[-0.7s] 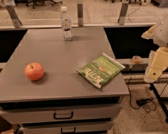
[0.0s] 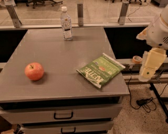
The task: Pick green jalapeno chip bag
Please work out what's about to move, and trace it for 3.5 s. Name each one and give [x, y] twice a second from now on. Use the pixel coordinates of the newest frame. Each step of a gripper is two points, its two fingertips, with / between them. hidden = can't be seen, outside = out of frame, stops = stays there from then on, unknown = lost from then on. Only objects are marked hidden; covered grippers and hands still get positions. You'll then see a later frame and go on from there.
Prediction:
green jalapeno chip bag: [101, 70] [101, 70] [101, 70] [101, 70] [101, 70] [98, 71] [97, 67] [88, 57]
robot gripper: [143, 80]/[137, 37] [131, 79]/[125, 43] [119, 79]/[113, 48] [114, 80]/[109, 52] [109, 81]/[104, 56] [105, 75]/[102, 59] [103, 66]/[101, 59] [96, 55]/[95, 47]

